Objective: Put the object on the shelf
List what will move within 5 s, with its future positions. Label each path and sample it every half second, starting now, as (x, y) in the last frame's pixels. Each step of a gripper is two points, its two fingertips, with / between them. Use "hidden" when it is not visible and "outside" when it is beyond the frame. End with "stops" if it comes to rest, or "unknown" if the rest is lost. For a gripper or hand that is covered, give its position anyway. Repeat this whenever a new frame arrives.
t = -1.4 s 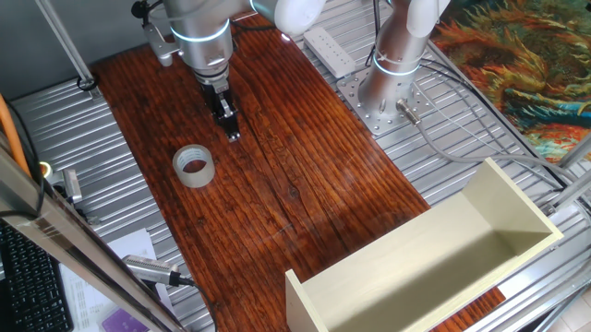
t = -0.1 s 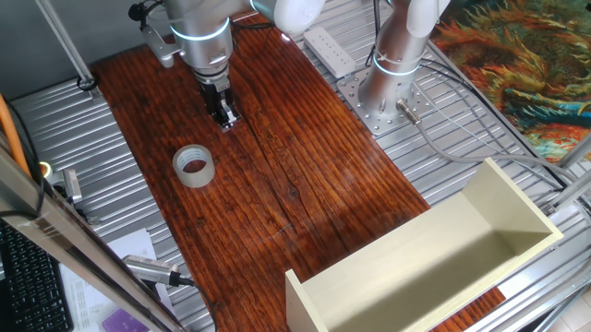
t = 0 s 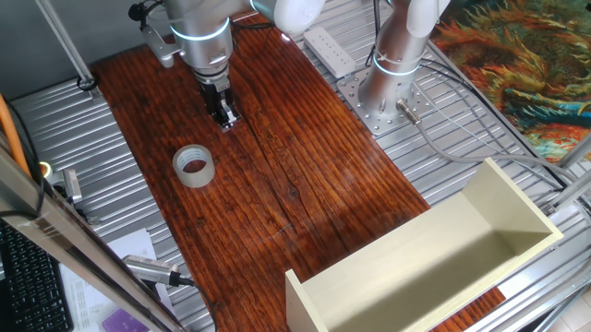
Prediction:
gripper: (224, 128)/(224, 128) (224, 128)/(224, 128) (223, 128)/(223, 128) (214, 130)/(214, 130) (196, 132)/(196, 132) (188, 138)/(188, 138) (188, 138)/(188, 138) (187, 139)/(187, 139) (180, 148)/(175, 144) (179, 154)/(174, 149) (182, 158)/(172, 150)

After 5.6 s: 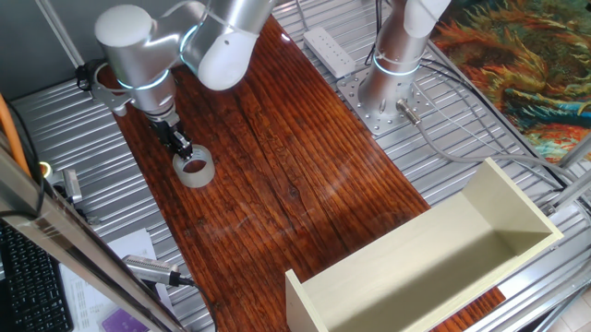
clear tape roll: (194, 166) (194, 167) (193, 167) (190, 161) (192, 162) (193, 164) (193, 164) (195, 166) (205, 177) (217, 186) (223, 188)
gripper: (184, 159)/(174, 151) (183, 159)/(176, 153) (182, 158)/(178, 154) (178, 152)/(175, 150) (178, 146)/(176, 144) (181, 150)/(179, 148) (181, 151)/(179, 148) (182, 150)/(179, 148) (189, 159)/(187, 156) (205, 168)/(203, 166) (204, 169)/(201, 166)

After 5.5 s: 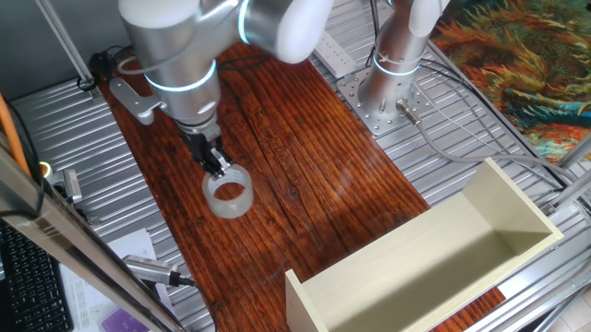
clear tape roll: (228, 191) (236, 192) (246, 194) (255, 198) (271, 210) (286, 222) (291, 225) (300, 227) (311, 228) (331, 235) (348, 250)
gripper: (216, 176)/(213, 173) (237, 178)/(234, 175) (236, 178)/(233, 175) (247, 183)/(243, 180) (264, 197)/(260, 194) (272, 200)/(269, 196) (278, 203)/(275, 199) (281, 201)/(278, 197) (297, 205)/(293, 201) (320, 214)/(317, 210) (335, 229)/(332, 225)

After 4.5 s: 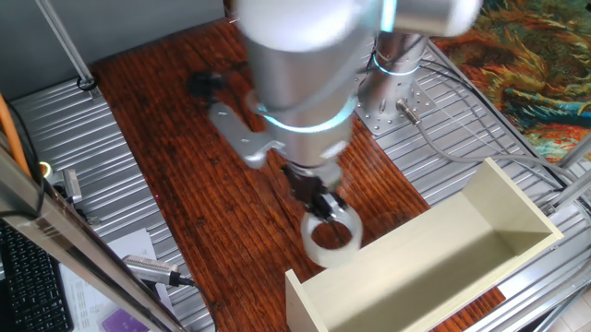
clear tape roll: (331, 235) (348, 250) (358, 259) (362, 260) (367, 257) (368, 256) (368, 256) (368, 256) (379, 255) (385, 261) (387, 260)
gripper: (316, 212)/(313, 208) (333, 226)/(329, 222) (342, 235)/(339, 231) (347, 238)/(343, 234) (351, 233)/(348, 229) (354, 233)/(350, 228) (353, 232)/(350, 228) (354, 232)/(350, 228) (362, 232)/(359, 228) (369, 237)/(365, 233) (371, 237)/(367, 233)

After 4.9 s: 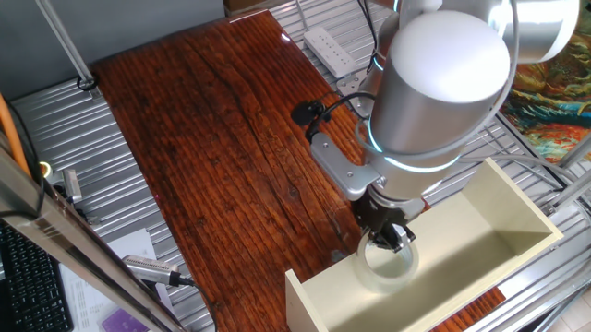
gripper: (371, 236)/(367, 232) (371, 236)/(367, 232) (371, 236)/(367, 232) (371, 236)/(367, 232) (371, 237)/(367, 232) (372, 239)/(369, 234) (373, 238)/(369, 234) (379, 243)/(366, 227) (381, 242)/(367, 224) (374, 233)/(359, 216) (360, 217)/(348, 202)

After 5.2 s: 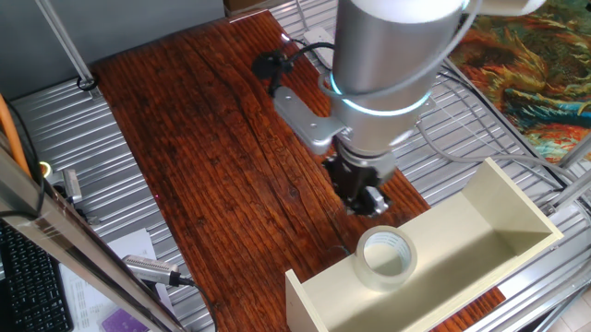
gripper: (348, 207)/(346, 204) (324, 205)/(324, 205) (310, 201)/(310, 201) (309, 201)/(309, 201) (297, 194)/(297, 194) (274, 180)/(274, 180) (272, 177)/(272, 177) (271, 177)/(271, 177) (250, 157)/(250, 157) (243, 149)/(243, 149) (243, 148)/(243, 148)

